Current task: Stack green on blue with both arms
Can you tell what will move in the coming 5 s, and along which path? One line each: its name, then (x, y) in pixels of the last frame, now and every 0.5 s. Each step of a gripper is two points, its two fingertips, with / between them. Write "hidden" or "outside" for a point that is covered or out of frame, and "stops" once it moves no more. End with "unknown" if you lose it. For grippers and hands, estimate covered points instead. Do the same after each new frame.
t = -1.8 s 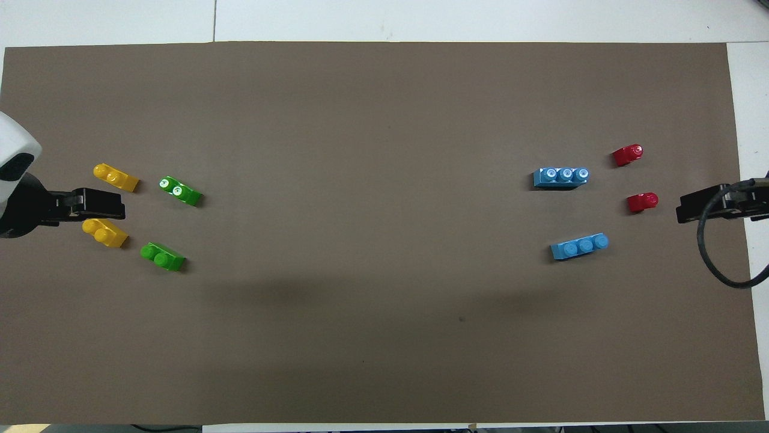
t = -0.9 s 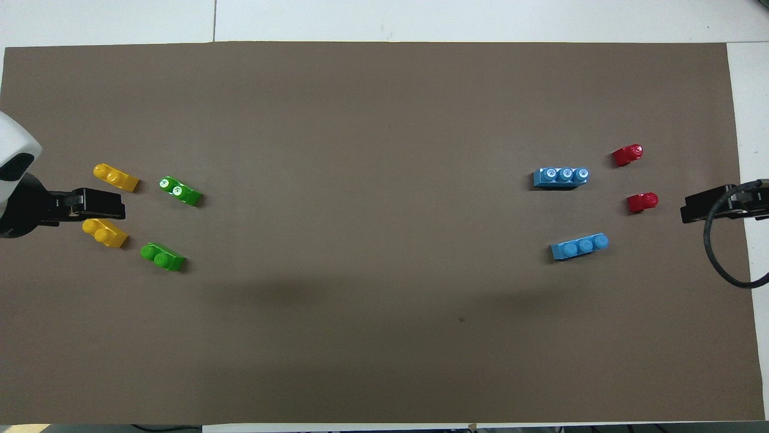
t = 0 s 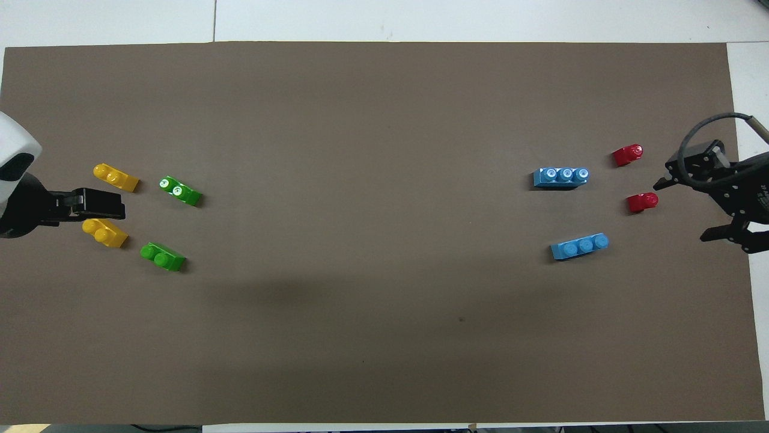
robot's left gripper: (118, 210)/(56, 218) (122, 196)/(66, 223) (142, 186)/(102, 226) (166, 170)/(140, 213) (178, 170)/(154, 210) (178, 175)/(156, 214) (179, 175)/(158, 213) (180, 176)/(160, 213) (181, 175)/(164, 209) (180, 182)/(172, 199) (179, 181)/(173, 195)
robot's right gripper: (704, 232)/(660, 185) (673, 214)/(648, 166) (645, 185)/(632, 139) (620, 180)/(615, 136) (610, 188)/(605, 143) (594, 189)/(588, 146) (584, 187)/(578, 146) (580, 189)/(574, 148) (576, 189)/(570, 149) (574, 182)/(570, 158) (571, 177)/(568, 162)

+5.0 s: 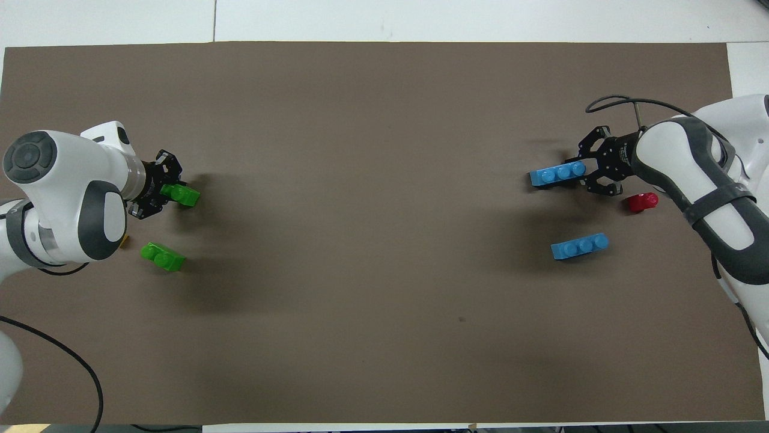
green brick: (179, 194) (190, 180) (213, 171) (267, 180) (320, 192) (359, 203) hidden hidden hidden hidden hidden
long blue brick: (558, 174) (530, 152) (474, 153) (418, 174) (397, 189) (393, 196) stops
robot's left gripper: (179, 182)/(172, 195) (185, 167)/(179, 182) (209, 162)/(207, 179) (257, 169)/(258, 186) (313, 185)/(315, 203) (351, 196)/(353, 214) (373, 199)/(375, 216) (372, 188)/(375, 204) stops
robot's right gripper: (572, 177)/(569, 162) (555, 158)/(553, 141) (487, 159)/(485, 142) (422, 183)/(422, 166) (418, 196)/(419, 180) (409, 206)/(409, 190) stops

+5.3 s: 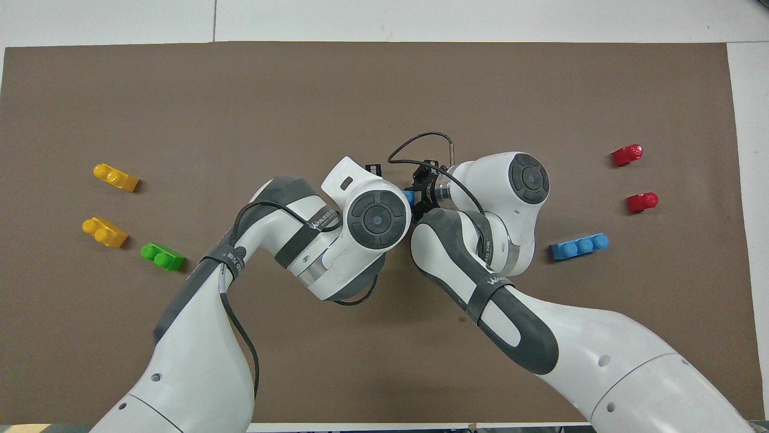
robot's left gripper: (375, 190)/(377, 206) (368, 180)/(372, 218) (342, 169)/(347, 218) (306, 160)/(305, 211) (250, 142)/(237, 192) (186, 135)/(157, 178) (132, 157)/(82, 182) (111, 184)/(51, 193) (102, 200)/(37, 206) (111, 204)/(49, 213) (105, 204)/(42, 214)
robot's right gripper: (409, 206)/(409, 190) (411, 207)/(411, 187) (428, 213)/(430, 173) (500, 189)/(495, 146) (574, 179)/(549, 140) (627, 182)/(583, 160) (679, 199)/(620, 204) (708, 203)/(644, 211) (720, 201)/(654, 209) (721, 198)/(654, 201) (721, 192)/(654, 195)

